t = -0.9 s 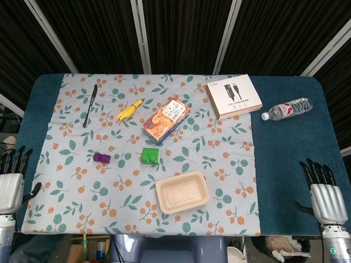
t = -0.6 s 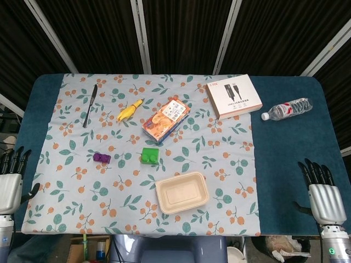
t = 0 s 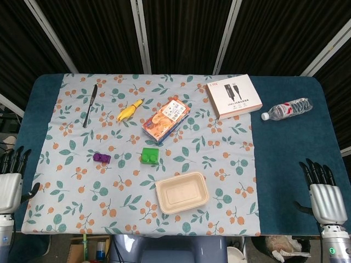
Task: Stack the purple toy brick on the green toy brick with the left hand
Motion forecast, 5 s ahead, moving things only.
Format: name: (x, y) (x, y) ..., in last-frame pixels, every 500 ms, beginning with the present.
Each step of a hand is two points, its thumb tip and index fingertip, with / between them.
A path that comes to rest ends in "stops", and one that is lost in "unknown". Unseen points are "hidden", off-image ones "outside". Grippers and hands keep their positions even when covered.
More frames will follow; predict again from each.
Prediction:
purple toy brick: (102, 158) (102, 158) (102, 158) (102, 158) (102, 158) (102, 158) (102, 158) (102, 158) (102, 158) (103, 156) (110, 153)
left robot hand: (38, 184)/(30, 150) (44, 178)/(39, 149) (64, 160)/(63, 136) (92, 160)/(92, 139) (98, 163)/(99, 143) (102, 165)/(104, 148) (102, 164)/(102, 148) (103, 164)/(104, 149) (104, 163)/(105, 150) (105, 161)/(105, 149) (112, 159)/(111, 145)

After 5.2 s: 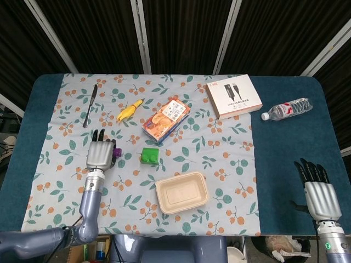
purple toy brick: (112, 152) (137, 148) (138, 152) (147, 155) (149, 155) hidden hidden hidden hidden hidden (148, 156)
left robot hand: (115, 158)/(114, 144) (137, 155)/(140, 139) (139, 158)/(142, 143) (148, 160)/(152, 146) (151, 162)/(155, 147) (152, 162)/(156, 148) (151, 162)/(154, 148) (151, 164)/(155, 140) (113, 170)/(111, 143) (64, 178)/(56, 150) (16, 185)/(0, 156)
right robot hand: (291, 202)/(295, 162) (291, 202)/(295, 162) (291, 202)/(295, 162) (292, 202)/(296, 162) (292, 202)/(296, 162) (292, 202)/(296, 162) (293, 202)/(297, 162) (291, 202)/(295, 162) (289, 203)/(292, 163) (287, 204)/(289, 163) (284, 204)/(285, 164)

